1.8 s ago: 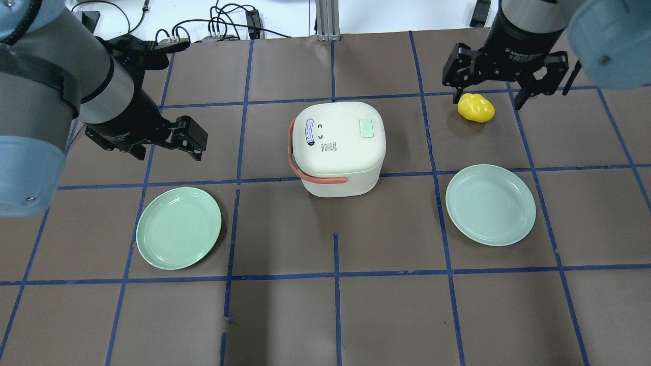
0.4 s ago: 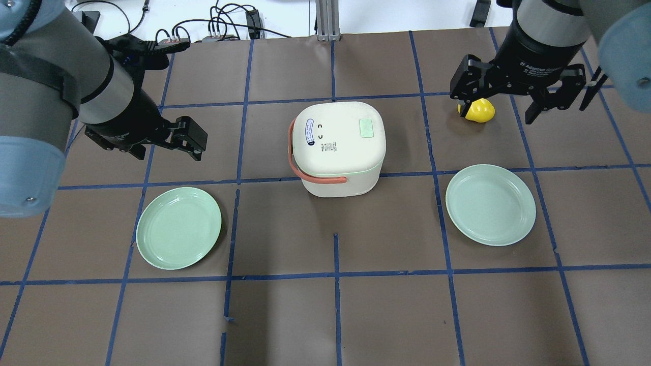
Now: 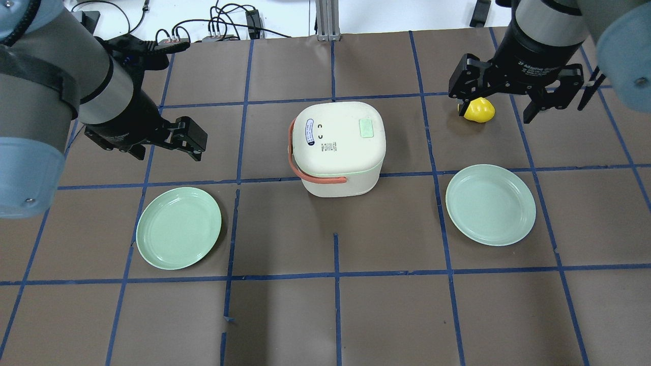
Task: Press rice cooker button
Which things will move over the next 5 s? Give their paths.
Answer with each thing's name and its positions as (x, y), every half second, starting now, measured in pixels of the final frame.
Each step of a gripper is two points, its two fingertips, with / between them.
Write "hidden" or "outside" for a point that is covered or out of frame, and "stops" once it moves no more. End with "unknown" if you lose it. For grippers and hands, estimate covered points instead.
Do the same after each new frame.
robot's left gripper: (145, 154)/(197, 155) (144, 149)/(196, 149) (142, 128)/(194, 125) (136, 129)/(190, 127) (128, 136)/(183, 137) (130, 137)/(185, 139) (133, 142)/(188, 143) (140, 150)/(195, 149) stops
robot's right gripper: (464, 111)/(523, 118) (457, 107)/(514, 119) (461, 95)/(498, 103) (477, 100)/(479, 101) (468, 103)/(468, 103) (442, 103)/(442, 103) (438, 102)/(438, 102) (428, 104)/(428, 104) (398, 111)/(398, 111) (379, 115)/(379, 115) (373, 117)/(373, 117)

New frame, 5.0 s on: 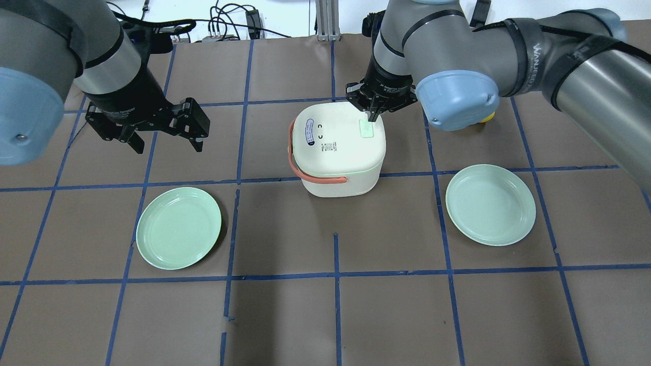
white rice cooker lid: (339, 137) (339, 137) (339, 137) (339, 137) (339, 137) (338, 135) (338, 132) (313, 117) (299, 112) (293, 112) (293, 112)
robot's right gripper: (373, 117)/(373, 117) (368, 119)/(368, 119) (368, 123)/(368, 123) (367, 124)/(367, 124) (367, 127)/(367, 127) (367, 128)/(367, 128) (369, 120)/(374, 120) (387, 85)/(426, 87) (433, 62)/(482, 66) (449, 78)/(502, 83) (457, 99)/(513, 104)

